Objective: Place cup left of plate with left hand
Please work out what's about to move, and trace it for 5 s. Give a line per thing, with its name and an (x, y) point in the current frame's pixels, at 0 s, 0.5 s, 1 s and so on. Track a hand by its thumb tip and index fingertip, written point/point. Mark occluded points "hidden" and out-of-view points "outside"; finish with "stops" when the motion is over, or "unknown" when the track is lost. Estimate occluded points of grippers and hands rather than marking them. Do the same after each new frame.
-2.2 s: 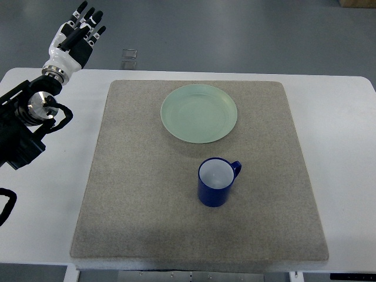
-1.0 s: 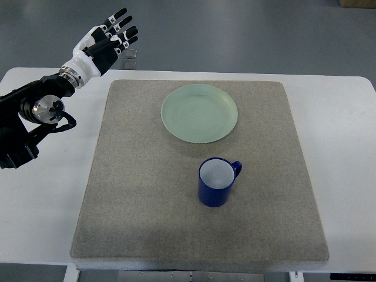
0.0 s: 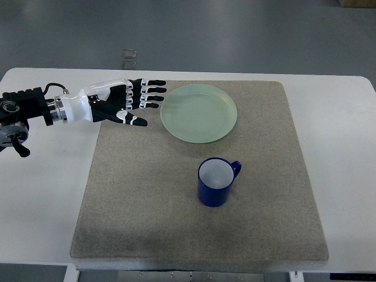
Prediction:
blue mug with white interior: (217, 182) (217, 182) (217, 182) (218, 183) (218, 184) (218, 184) (218, 184) (219, 184) (220, 184) (220, 180) (221, 168)
black and white robot hand: (146, 123)/(165, 83) (163, 157)/(186, 116) (187, 170)/(211, 129) (198, 177)/(223, 135) (192, 183)/(219, 141) (194, 193)/(223, 152) (201, 200)/(231, 158) (208, 202)/(237, 161) (212, 198)/(237, 165) (214, 191)/(235, 161) (217, 177)/(233, 147)

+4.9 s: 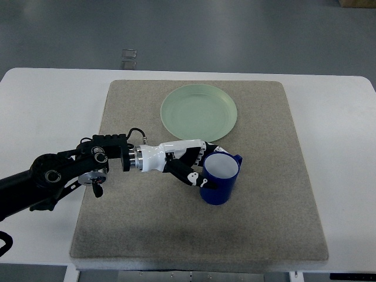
blue mug with white interior: (220, 177) (216, 137) (186, 96) (143, 78) (127, 88) (131, 99) stops
black and white robot hand: (216, 186)/(234, 157) (215, 146)/(224, 114) (190, 105)/(188, 74) (149, 84)/(140, 57) (132, 93)/(123, 68) (137, 105)/(129, 80) (134, 107)/(126, 81) (135, 113)/(125, 78) (128, 107)/(119, 71) (117, 94)/(106, 58) (90, 26)/(67, 0)

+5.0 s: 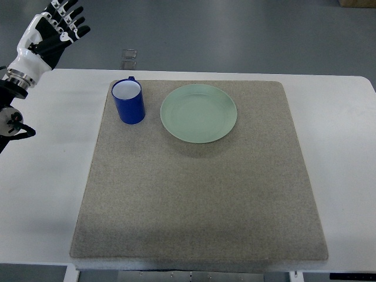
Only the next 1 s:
black and white robot hand: (89, 28)/(66, 0) (100, 6)/(78, 0) (102, 11)/(81, 0)

